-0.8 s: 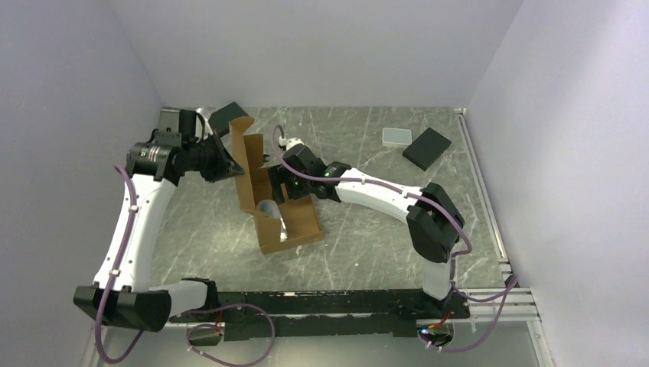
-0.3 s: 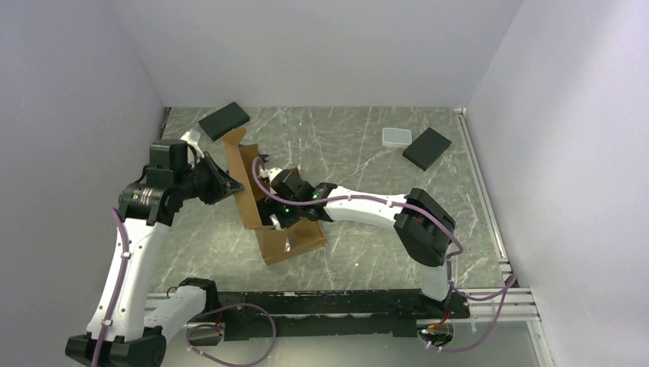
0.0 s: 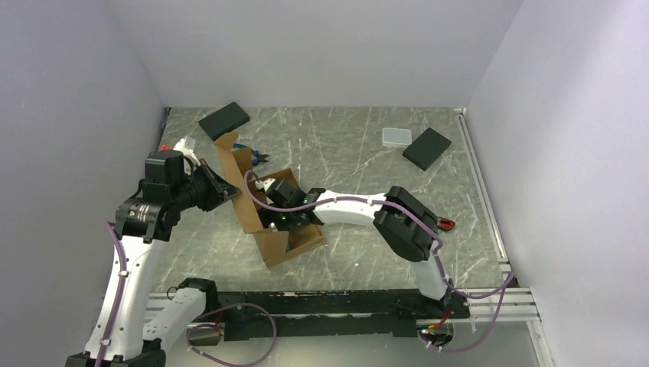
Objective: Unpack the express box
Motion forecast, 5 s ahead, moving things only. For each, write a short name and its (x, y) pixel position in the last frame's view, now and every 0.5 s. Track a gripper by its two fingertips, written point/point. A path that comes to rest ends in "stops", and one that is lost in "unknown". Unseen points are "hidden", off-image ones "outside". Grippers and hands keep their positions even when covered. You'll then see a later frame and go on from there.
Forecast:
blue and white oval blister pack: hidden (281, 226) (284, 224) (284, 224) (283, 223) (286, 221) (304, 206) (322, 191) (340, 195) (353, 193) (356, 192)
robot's left gripper: (239, 190)/(239, 190) (236, 191)/(236, 191) (236, 188)/(236, 188) (237, 188)/(237, 188) (231, 191)/(234, 190) (224, 193)/(244, 180) (209, 172)/(234, 167) (195, 164)/(225, 163) (194, 163)/(226, 164) (193, 160)/(226, 163) (176, 129)/(214, 136)
robot's right gripper: (266, 240)/(286, 225) (276, 227)/(294, 213) (283, 222)/(291, 215) (273, 225)/(285, 214) (274, 218)/(281, 212) (275, 216)/(280, 212) (275, 201)/(281, 197) (306, 169)/(313, 166) (342, 189)/(348, 186) (345, 185)/(351, 182) (352, 132)/(385, 125)

